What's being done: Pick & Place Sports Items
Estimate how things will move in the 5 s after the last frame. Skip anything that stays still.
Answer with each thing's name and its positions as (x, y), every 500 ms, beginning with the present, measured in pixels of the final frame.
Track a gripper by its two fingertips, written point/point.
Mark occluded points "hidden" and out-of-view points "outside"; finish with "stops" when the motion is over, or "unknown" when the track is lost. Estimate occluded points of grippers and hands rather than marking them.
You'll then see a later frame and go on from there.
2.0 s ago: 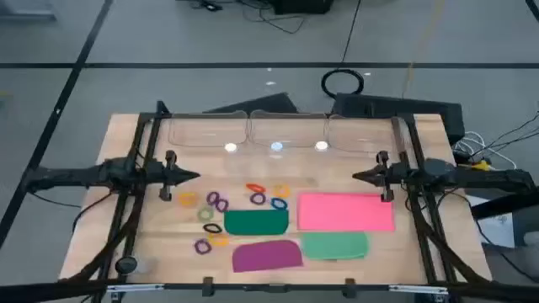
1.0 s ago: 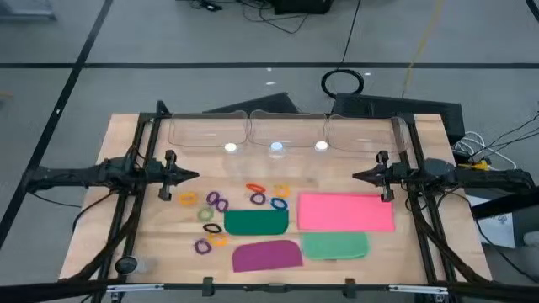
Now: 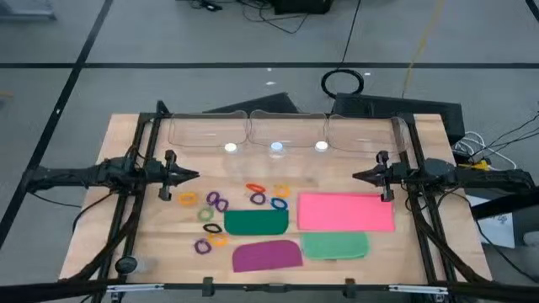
left gripper: (200, 175)/(200, 173) (200, 175)/(200, 173) (199, 175)/(199, 173) (195, 172)/(195, 169) (198, 172)/(198, 169) (220, 186)/(221, 181) (261, 212)/(265, 199) (304, 225)/(308, 212) (320, 222)/(322, 214) (313, 216)/(314, 210) (307, 213)/(307, 209)
right gripper: (352, 175)/(352, 177) (352, 175)/(352, 177) (352, 174)/(352, 176) (354, 171)/(354, 174) (358, 173)/(358, 176) (369, 189)/(370, 192) (386, 192)/(388, 194) (390, 188)/(392, 192) (388, 184)/(393, 191) (386, 183)/(391, 191) (382, 182)/(387, 189)

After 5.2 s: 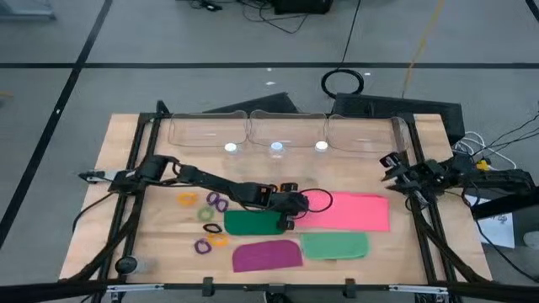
pink towel: (341, 212) (339, 211) (338, 210) (338, 210) (338, 210) (338, 210) (338, 210) (335, 210) (327, 208) (319, 208) (315, 208)
right gripper: (381, 181)/(385, 189) (366, 185)/(369, 192) (373, 194)/(372, 202) (376, 198)/(373, 205) (376, 199)/(373, 206) (370, 199)/(368, 206) (370, 200)/(368, 206) (361, 201)/(361, 203) (337, 198)/(338, 200) (318, 200)/(319, 202) (308, 202)/(309, 204)

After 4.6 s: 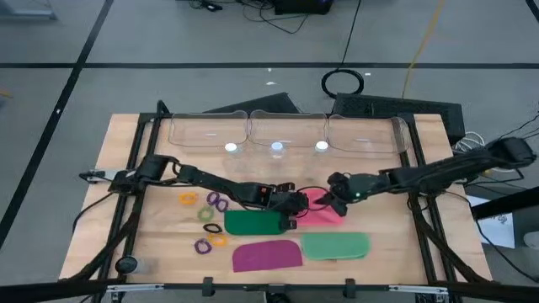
pink towel: (318, 208) (314, 208) (316, 208) (311, 208) (307, 208) stops
left gripper: (302, 211)/(302, 208) (302, 211)/(302, 208) (302, 211)/(302, 208) (300, 210)/(300, 206) (297, 208)/(297, 205) (296, 208)/(296, 205) (297, 208)/(297, 204) (303, 209)/(304, 204) (309, 210)/(310, 204) (311, 211)/(314, 204) (300, 216)/(303, 208)
right gripper: (314, 201)/(315, 203) (307, 202)/(307, 205) (313, 200)/(315, 212) (321, 203)/(322, 213) (327, 206)/(327, 214) (321, 208)/(320, 218) (314, 213)/(311, 224) (313, 222)/(314, 232) (312, 230)/(316, 240) (313, 236)/(319, 245) (317, 226)/(323, 237)

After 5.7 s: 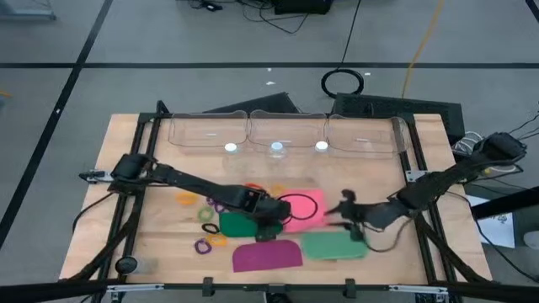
pink towel: (302, 210) (302, 210) (302, 211) (301, 211) (301, 211) (300, 212) (300, 212) (303, 210) (316, 201) (330, 192) (347, 180)
right gripper: (323, 214)/(328, 225) (328, 199)/(325, 208) (317, 200)/(315, 207) (314, 203)/(312, 209) (324, 203)/(322, 207) (319, 204)/(318, 208) (313, 205)/(313, 208) (312, 204)/(312, 207) (326, 196)/(326, 198) (340, 187)/(340, 190) (357, 175)/(357, 178)

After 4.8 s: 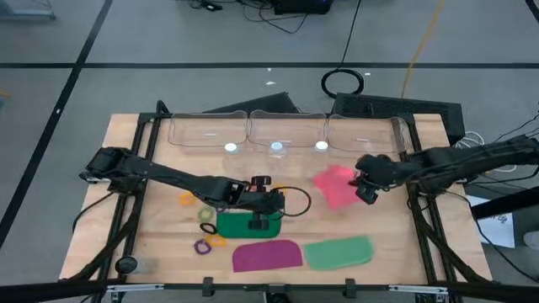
pink towel: (339, 186) (359, 171) (373, 146) (367, 127) (352, 132) (350, 134) (352, 136) (354, 139) (356, 142) stops
left gripper: (283, 213)/(284, 209) (284, 210)/(285, 206) (285, 210)/(286, 206) (286, 208)/(287, 204) (288, 202)/(289, 198) stops
right gripper: (349, 182)/(349, 184) (371, 165)/(371, 167) (377, 141)/(377, 144) (365, 116)/(365, 119) (348, 118)/(348, 121) (346, 121)/(346, 123) (348, 123)/(348, 126) (352, 127)/(352, 129) (357, 131)/(357, 135) (361, 131)/(362, 137) (364, 129)/(366, 136)

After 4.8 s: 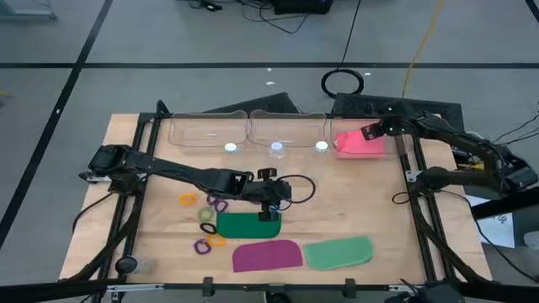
dark green headband: (248, 225) (248, 225) (248, 225) (248, 225) (248, 225) (248, 225) (254, 225) (293, 225) (297, 212) (297, 212) (304, 212)
left gripper: (289, 202)/(290, 198) (289, 202)/(290, 198) (290, 199)/(291, 195) (290, 199)/(291, 195) (276, 214)/(277, 209) (252, 238)/(255, 231) (270, 237)/(273, 231) (292, 229)/(294, 224) (301, 214)/(302, 210) (304, 214)/(305, 209) (291, 215)/(291, 208)
right gripper: (363, 129)/(365, 136) (365, 130)/(367, 136) (355, 137)/(358, 143) (365, 136)/(367, 141) (356, 146)/(357, 150) (334, 167)/(334, 170) (325, 207)/(325, 210) (331, 219)/(331, 222) (329, 217)/(329, 221) (328, 218)/(328, 227) (328, 214)/(326, 233)

